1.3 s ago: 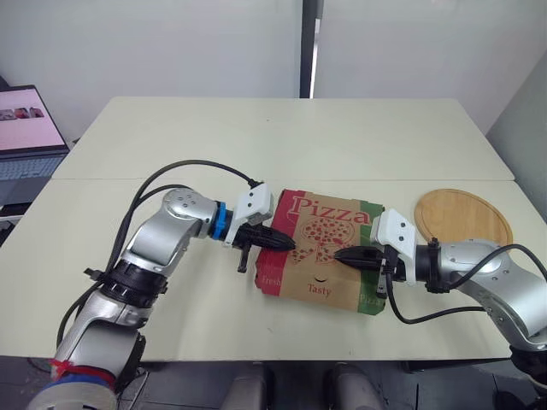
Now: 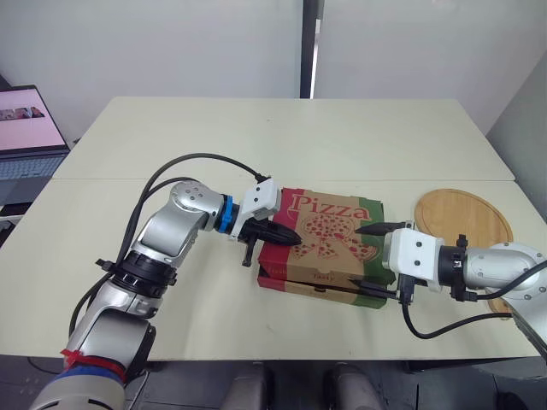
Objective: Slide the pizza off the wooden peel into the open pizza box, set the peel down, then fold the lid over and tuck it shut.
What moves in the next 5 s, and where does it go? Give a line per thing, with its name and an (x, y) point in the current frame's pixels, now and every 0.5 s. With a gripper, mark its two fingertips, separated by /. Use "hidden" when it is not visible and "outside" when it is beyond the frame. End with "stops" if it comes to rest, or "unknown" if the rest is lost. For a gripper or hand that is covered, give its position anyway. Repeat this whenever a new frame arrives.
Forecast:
left gripper: (302, 239)/(300, 243) (302, 242)/(301, 245) (303, 244)/(301, 247) (304, 246)/(302, 249) (304, 246)/(302, 249) (304, 246)/(302, 249) (303, 246)/(302, 250) (303, 247)/(301, 250) (300, 249)/(298, 253) (296, 253)/(295, 256) (286, 259)/(285, 263)
right gripper: (355, 231)/(349, 280) (374, 231)/(364, 276) (393, 231)/(379, 272) (406, 236)/(391, 270) (400, 259)/(393, 276) (394, 277)/(394, 281) (390, 276)/(390, 279) (385, 274)/(386, 278) (375, 270)/(376, 274) (363, 269)/(364, 273) (352, 275)/(353, 278)

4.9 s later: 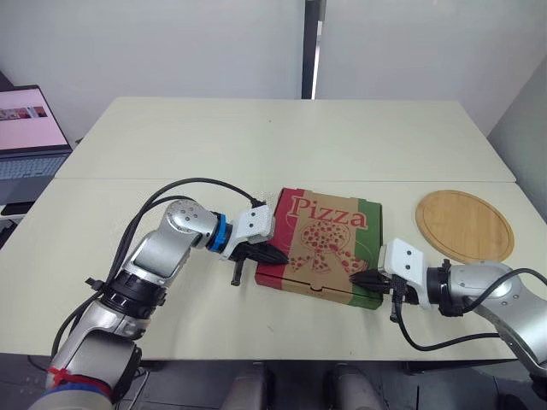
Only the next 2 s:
printed cardboard pizza box: (321, 248) (323, 247) (326, 247) (331, 247) (332, 249)
left gripper: (289, 259)/(287, 262) (276, 261)/(274, 264) (263, 262)/(262, 266) (269, 270)/(267, 273) (270, 272)/(268, 276)
right gripper: (349, 277)/(350, 280) (366, 266)/(367, 270) (384, 256)/(384, 260) (387, 253)/(387, 256) (388, 253)/(388, 256)

